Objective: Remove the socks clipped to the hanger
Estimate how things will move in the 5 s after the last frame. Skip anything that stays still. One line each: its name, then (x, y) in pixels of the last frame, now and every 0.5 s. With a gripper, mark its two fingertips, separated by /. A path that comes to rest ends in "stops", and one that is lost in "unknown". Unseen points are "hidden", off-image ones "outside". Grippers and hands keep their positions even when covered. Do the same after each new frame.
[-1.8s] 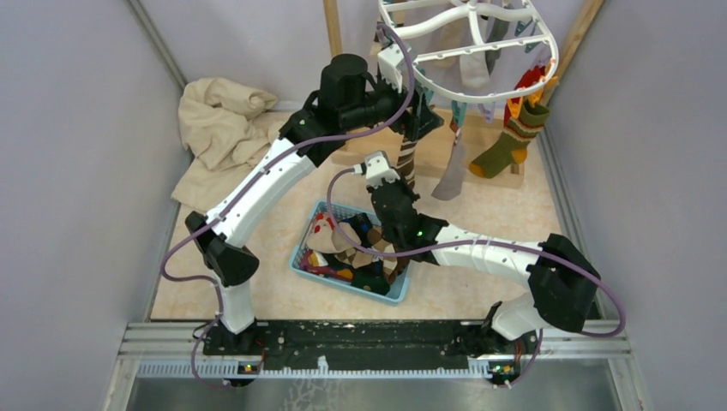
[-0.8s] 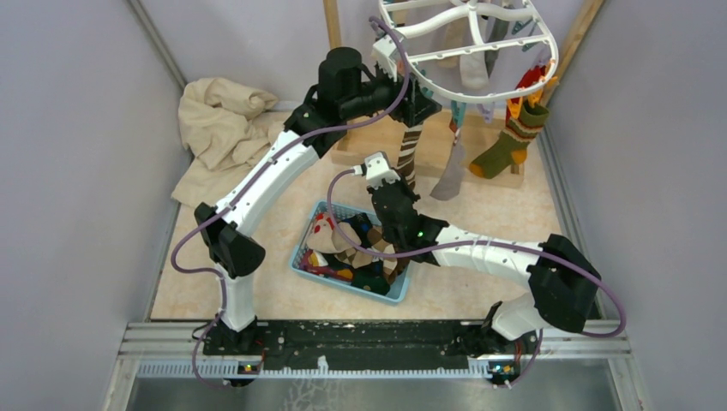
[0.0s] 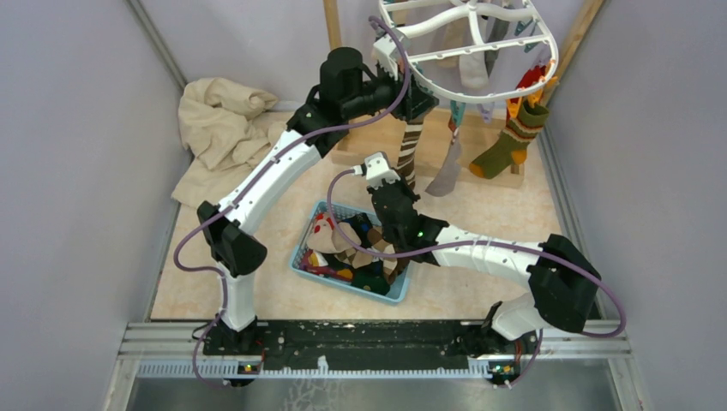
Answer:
white clip hanger: (468, 49) (466, 48) (466, 48) (462, 48) (451, 47) (441, 47) (443, 47) (437, 45) stops
brown striped sock: (408, 152) (415, 155) (410, 171) hidden hidden hidden hidden hidden (399, 234) (396, 245) (390, 258)
grey sock: (446, 162) (442, 159) (448, 161) (429, 158) (406, 151) (399, 146) (399, 150) (400, 150) (409, 152) (414, 154) (416, 158)
green and orange sock: (511, 142) (510, 143) (509, 144) (501, 147) (486, 146) (473, 144) (475, 148) (473, 147) (478, 147) stops
robot's left gripper: (428, 92)/(438, 100) (434, 94)/(434, 94) (432, 92)/(434, 93) (412, 88)/(415, 90) (381, 77)/(384, 79) (375, 78)/(378, 80) (376, 79)/(379, 81) (365, 85)/(383, 94) (346, 100)/(368, 111) (331, 113)/(355, 124) (325, 114)/(350, 126)
robot's right gripper: (399, 174)/(401, 174) (398, 176)/(399, 175) (398, 179)/(399, 179) (383, 201)/(383, 201) (364, 229)/(365, 228) (365, 243)/(366, 242) (363, 254)/(381, 239) (362, 248)/(386, 230) (365, 252)/(383, 238) (373, 267)/(391, 258) (345, 240)/(366, 229)

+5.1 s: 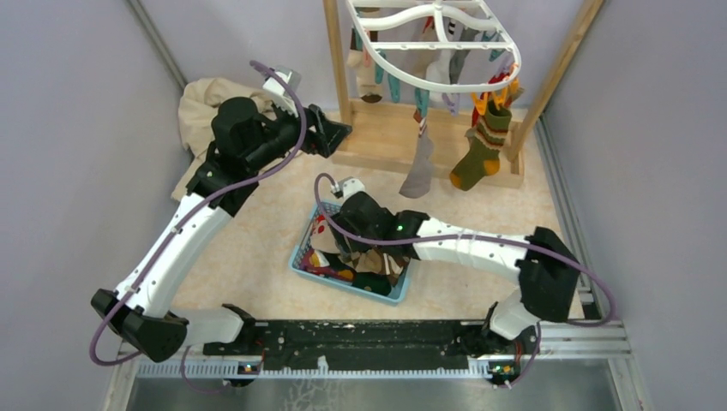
robot's left gripper: (324, 115)/(350, 126) (326, 118)/(352, 128) (326, 120)/(352, 130) (327, 125)/(352, 134) (327, 128)/(352, 137) (325, 132)/(351, 140) (327, 143)/(352, 152) (327, 148)/(352, 155) (329, 149)/(354, 157) (329, 149)/(355, 157) (330, 143)/(356, 151)
robot's right gripper: (338, 243)/(359, 231) (335, 260)/(354, 248) (355, 258)/(377, 245) (373, 259)/(393, 252) (368, 255)/(390, 244) (346, 240)/(360, 232) (339, 249)/(355, 240) (333, 266)/(348, 254) (335, 277)/(352, 261) (345, 258)/(367, 242) (353, 242)/(379, 225)

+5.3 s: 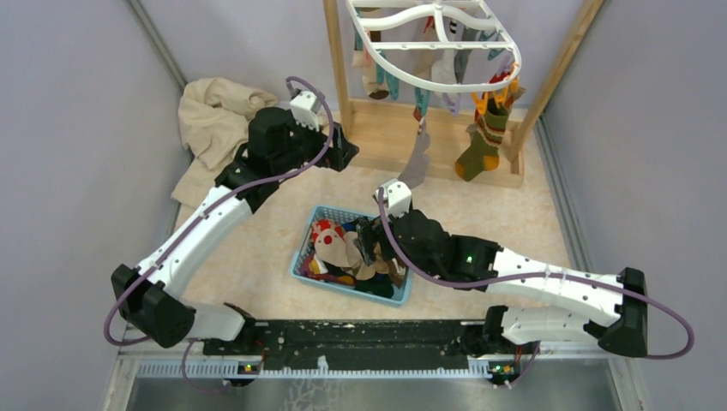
robot's left gripper: (330, 138)/(358, 148) (331, 131)/(359, 142) (333, 118)/(361, 130) (377, 107)/(404, 121) (384, 111)/(414, 126) (348, 136)/(380, 150) (345, 138)/(377, 152) (344, 139)/(377, 153) (346, 140)/(378, 154) stops
robot's right gripper: (355, 239)/(382, 222) (354, 231)/(384, 213) (357, 224)/(388, 213) (390, 227)/(418, 224) (424, 209)/(453, 214) (417, 198)/(446, 200) (397, 177)/(427, 178) (404, 161)/(425, 164) (405, 161)/(430, 164) (408, 163)/(429, 166) (417, 172)/(420, 173)

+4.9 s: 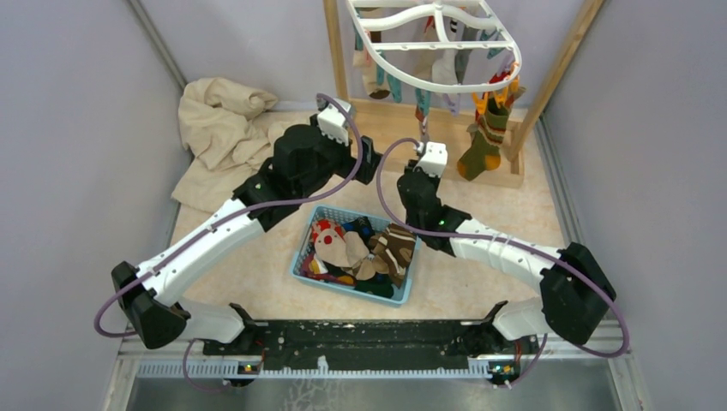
robot's left gripper: (350, 141)/(382, 155) (367, 117)/(399, 131) (390, 103)/(421, 116) (399, 95)/(429, 108) (404, 97)/(434, 108) (411, 98)/(439, 108) (409, 127)/(435, 135) (415, 104)/(442, 112) (417, 107)/(446, 115) (416, 92)/(443, 101) (415, 96)/(439, 107)

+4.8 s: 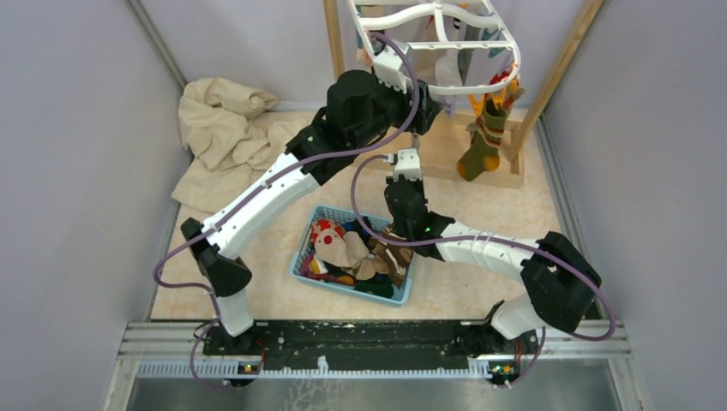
grey sock: (413, 156) (414, 155) (415, 154) (420, 151) (411, 179) (388, 213) (368, 240) (365, 246) stops
green and orange sock: (482, 143) (482, 143) (482, 143) (482, 143) (483, 142) (477, 145) (472, 152) (439, 150) (447, 151) (459, 148) (477, 145)
robot's left gripper: (416, 94)/(442, 104) (416, 96)/(436, 105) (423, 99)/(438, 107) (427, 98)/(435, 102) (427, 96)/(434, 100) (414, 95)/(422, 98) (385, 91)/(395, 94) (358, 78)/(369, 80) (339, 73)/(359, 76) (328, 82)/(355, 86) (325, 88)/(352, 92)
robot's right gripper: (409, 175)/(410, 175) (409, 175)/(410, 175) (409, 175)/(410, 175) (409, 175)/(410, 175) (404, 178)/(404, 178) (392, 188)/(392, 188) (371, 227)/(371, 226) (365, 240)/(366, 239) (363, 263)/(363, 263) (364, 265)/(378, 255) (368, 239)/(370, 238)

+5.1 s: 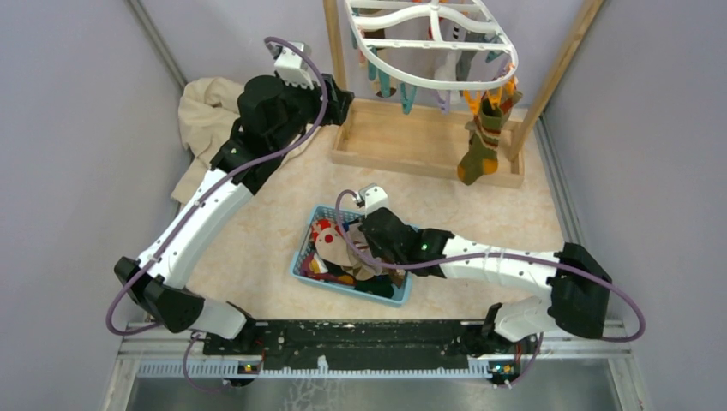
green and orange sock: (480, 144) (489, 139) (496, 133) (494, 131) (492, 134) (490, 135) (482, 133) (472, 132) (479, 138) (467, 142) (442, 155)
robot's left gripper: (324, 89)/(352, 94) (328, 92)/(355, 97) (330, 97)/(358, 102) (326, 100)/(357, 106) (327, 115)/(359, 122) (328, 114)/(360, 122) (330, 116)/(362, 123) (331, 116)/(362, 124) (332, 117)/(363, 124) (337, 119)/(368, 127) (342, 122)/(373, 131)
robot's right gripper: (369, 235)/(370, 235) (372, 255)/(375, 254) (405, 198)/(424, 196) (491, 173)/(511, 186) (492, 160)/(509, 171) (499, 146)/(516, 154) (486, 139)/(498, 142) (469, 141)/(475, 142) (469, 140)/(479, 141) (457, 145)/(458, 145) (425, 158)/(426, 158)

